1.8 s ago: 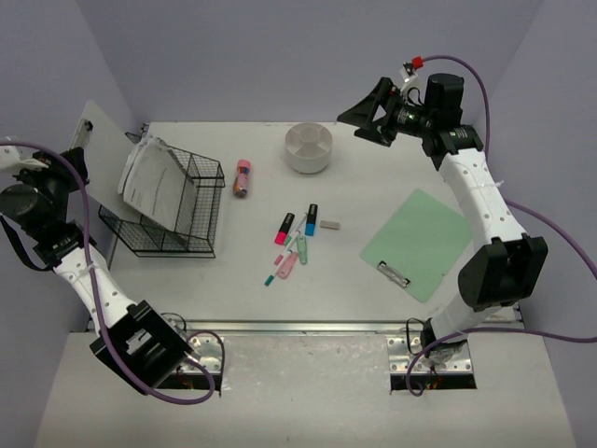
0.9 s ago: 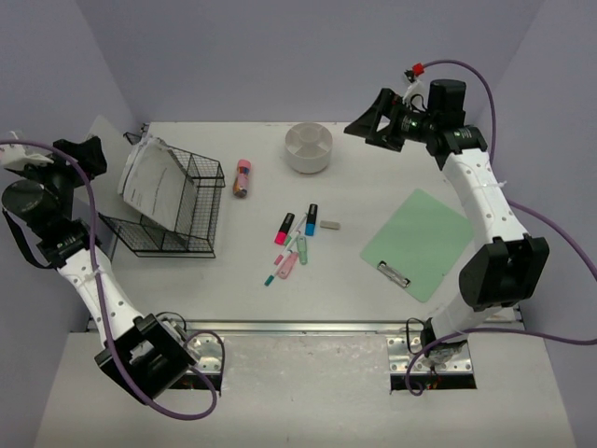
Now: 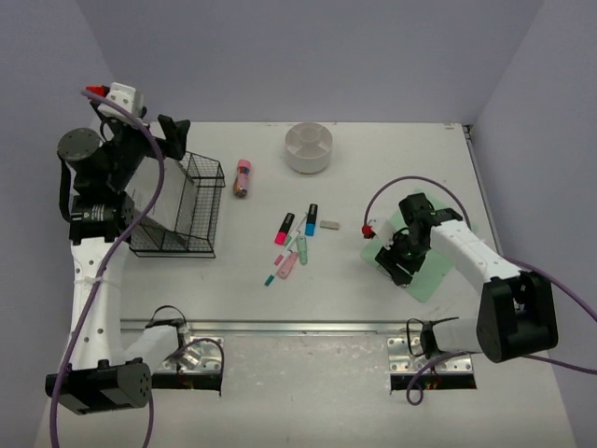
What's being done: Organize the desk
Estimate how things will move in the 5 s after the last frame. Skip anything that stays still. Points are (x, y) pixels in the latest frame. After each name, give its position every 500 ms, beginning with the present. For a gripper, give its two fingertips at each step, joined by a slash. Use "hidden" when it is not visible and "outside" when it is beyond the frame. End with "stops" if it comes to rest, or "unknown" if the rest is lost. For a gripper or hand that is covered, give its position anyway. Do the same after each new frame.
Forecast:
green clipboard: (419, 245) (419, 245) (419, 245) (397, 216) (379, 184) (381, 165) (373, 196) (367, 192) stops
robot's left gripper: (145, 106)/(185, 119) (180, 116)/(217, 130) (204, 127)/(238, 141) (241, 148)/(271, 164) (257, 137)/(287, 150) (265, 129)/(292, 140) (313, 139)/(334, 148) (349, 151)/(364, 158) (345, 151)/(357, 155) (354, 157)/(365, 162) (360, 153)/(361, 154)
robot's right gripper: (396, 282)/(404, 268) (389, 278)/(398, 265) (390, 279)/(395, 272) (374, 257)/(378, 253) (350, 193)/(355, 191) (359, 150)/(364, 152) (369, 149)/(371, 156) stops

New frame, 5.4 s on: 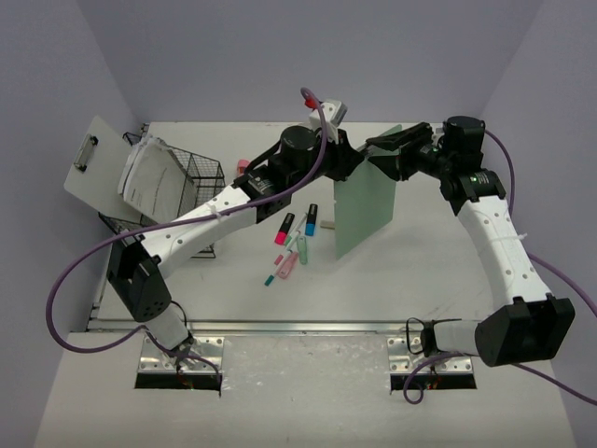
green clipboard: (365, 191) (312, 147) (176, 61) (118, 48) (101, 92) (106, 128) (112, 154) (120, 170) (122, 180) stops
robot's left gripper: (360, 154)/(361, 154) (286, 106)/(287, 106) (122, 30)/(125, 30) (78, 1)/(81, 2) (61, 57)/(63, 58) (65, 90)/(67, 90) (81, 121)/(82, 121) (97, 145)/(98, 145) (88, 152)/(111, 144) (38, 41)/(74, 39) (238, 112)/(261, 121)
robot's right gripper: (368, 142)/(369, 156) (366, 127)/(370, 158) (356, 129)/(363, 152) (353, 133)/(360, 153) (351, 142)/(358, 160) (350, 149)/(357, 167) (349, 153)/(356, 171) (347, 161)/(355, 179) (347, 167)/(356, 184) (350, 171)/(366, 181) (358, 178)/(380, 180)

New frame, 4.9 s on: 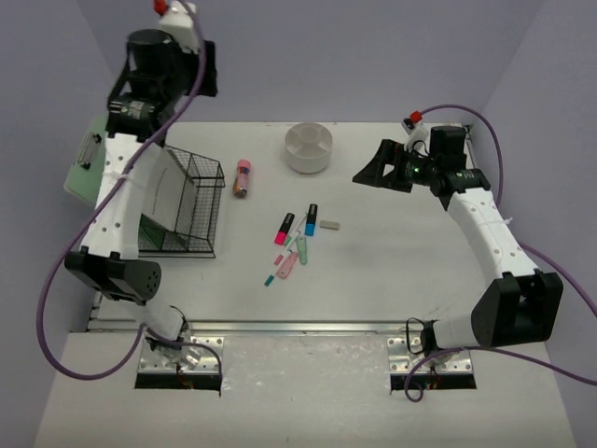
tube with pink cap: (242, 178) (242, 178) (242, 178) (242, 178) (244, 180) (251, 184) (268, 151) (288, 113) (301, 117) (309, 117) (310, 129)
robot's left gripper: (186, 64)/(214, 70) (259, 135)/(284, 143) (256, 158)/(271, 161) (241, 166)/(256, 166) (242, 165)/(258, 166) (248, 172)/(259, 173) (264, 139)/(275, 141) (286, 96)/(297, 102) (305, 100)/(315, 106) (312, 100)/(322, 106) (312, 109)/(321, 115)
robot's right gripper: (355, 178)/(375, 183) (364, 178)/(390, 178) (364, 186)/(390, 187) (362, 194)/(387, 195) (361, 194)/(386, 195) (360, 194)/(384, 196) (360, 195)/(384, 197) (360, 190)/(383, 192) (359, 187)/(382, 189) (358, 189)/(380, 191) (357, 191)/(380, 193)

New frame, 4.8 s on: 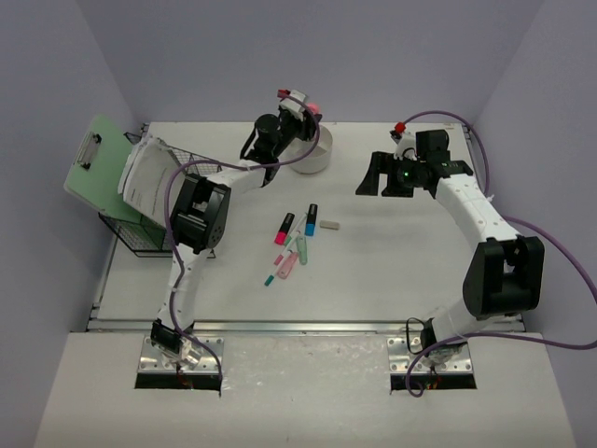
tube with pink cap: (311, 122) (308, 140) (308, 147) stops
grey eraser: (329, 225) (329, 225) (329, 225) (329, 225) (329, 225) hidden hidden (332, 225) (339, 226) (345, 228) (345, 228)
robot's left gripper: (313, 107)/(322, 113) (310, 125)/(318, 131) (304, 103)/(323, 114) (271, 66)/(301, 87) (249, 169)/(272, 176) (241, 182)/(264, 188) (233, 190)/(253, 192) (232, 195)/(249, 195) (223, 197)/(238, 193) (220, 191)/(236, 189) (217, 172)/(238, 177)
robot's right gripper: (357, 191)/(380, 193) (356, 191)/(379, 193) (355, 186)/(378, 188) (347, 190)/(367, 178) (326, 223)/(329, 208) (318, 235)/(310, 222) (317, 235)/(306, 227) (323, 230)/(314, 225) (327, 234)/(319, 230) (312, 243)/(307, 241) (292, 220)/(289, 215)

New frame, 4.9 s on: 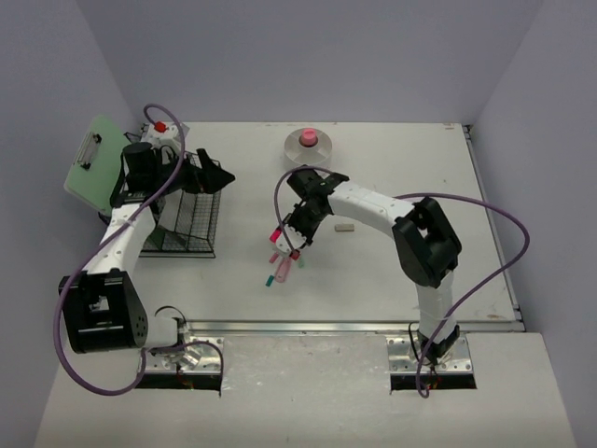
blue and black highlighter: hidden (330, 148) (334, 131) (334, 128) (329, 134) (321, 150) stops
pink and black highlighter: (282, 228) (282, 228) (282, 228) (282, 228) (282, 228) (282, 228) (282, 228) (282, 228) (280, 222) (276, 209) (274, 214)
robot's left gripper: (215, 174)/(235, 178) (223, 166)/(246, 170) (232, 168)/(254, 170) (233, 169)/(255, 170) (259, 196)/(286, 206) (273, 201)/(284, 205) (281, 211)/(291, 214) (285, 219)/(291, 221) (280, 214)/(285, 215) (277, 191)/(282, 189) (277, 210)/(281, 209)
robot's right gripper: (295, 234)/(291, 231) (313, 156)/(315, 151) (339, 112)/(344, 111) (334, 118)/(338, 117) (328, 124)/(332, 123) (315, 134)/(335, 131) (320, 132)/(342, 125) (332, 136)/(354, 127) (325, 178)/(333, 160) (292, 256)/(284, 240) (272, 233)/(265, 223)

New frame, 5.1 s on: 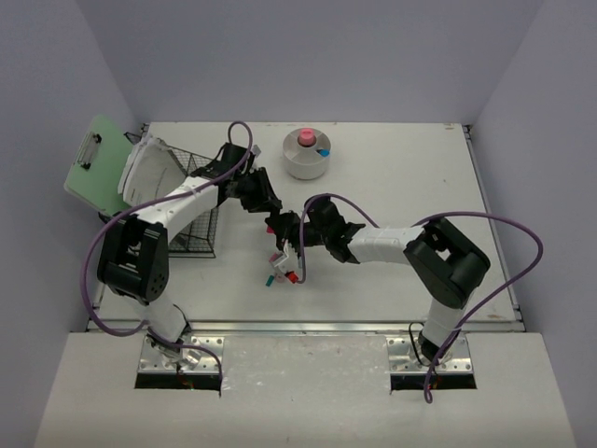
pink and black highlighter: (273, 216) (294, 182) (338, 114) (330, 124) (326, 131) (326, 143) stops
white pen with green cap: hidden (292, 227) (292, 227) (292, 227) (292, 227) (292, 227) (292, 227) (292, 227) (289, 217) (290, 214) (291, 211)
robot's left gripper: (276, 209)/(281, 208) (256, 188)/(282, 181) (247, 173)/(275, 167) (247, 175)/(274, 169) (247, 192)/(272, 187) (268, 207)/(286, 211) (288, 220)/(298, 225) (298, 217)/(301, 219) (295, 208)/(296, 209) (298, 194)/(299, 193) (302, 202)/(303, 201)
robot's right gripper: (267, 226)/(266, 225) (286, 183)/(286, 180) (330, 105)/(333, 103) (326, 120)/(328, 119) (323, 121)/(327, 120) (325, 114)/(342, 110) (345, 145)/(359, 136) (352, 170)/(363, 156) (339, 197)/(343, 180) (305, 230)/(301, 216) (286, 228)/(282, 220)

